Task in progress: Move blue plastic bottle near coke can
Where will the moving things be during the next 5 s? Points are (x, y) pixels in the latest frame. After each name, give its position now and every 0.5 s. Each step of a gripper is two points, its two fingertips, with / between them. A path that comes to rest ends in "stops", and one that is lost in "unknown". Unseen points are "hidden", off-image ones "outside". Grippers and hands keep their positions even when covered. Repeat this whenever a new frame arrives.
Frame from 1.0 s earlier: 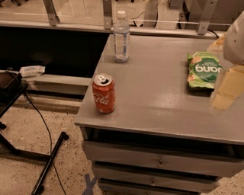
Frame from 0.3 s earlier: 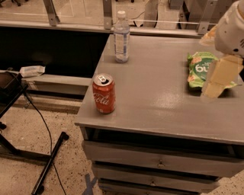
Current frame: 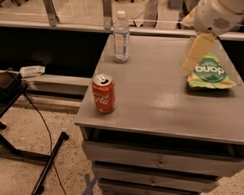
clear plastic bottle with blue label: (122, 38) (122, 38) (122, 38) (122, 38) (122, 38) (122, 38) (122, 38) (122, 38) (121, 37) (122, 35) (127, 31)
robot gripper with yellow fingers: (185, 72)/(182, 24) (155, 57)/(161, 11) (139, 54)/(148, 17) (129, 52)/(140, 22) (124, 50)/(136, 22) (118, 47)/(131, 23) (111, 44)/(125, 23) (106, 37)/(119, 21) (105, 30)/(115, 22) (108, 28)/(117, 20) (113, 22)/(120, 13)

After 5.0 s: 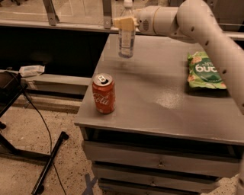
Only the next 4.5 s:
clear plastic bottle with blue label: (127, 31) (127, 36) (128, 39) (129, 42) (130, 51) (133, 59) (137, 69) (136, 72) stops
robot gripper with yellow fingers: (113, 22)/(120, 13) (112, 27)/(120, 18) (112, 31)/(121, 21) (113, 35)/(122, 23) (114, 44)/(124, 32) (116, 52)/(127, 38) (122, 60)/(133, 46) (122, 72)/(138, 47) (123, 82)/(145, 44) (127, 81)/(149, 42)

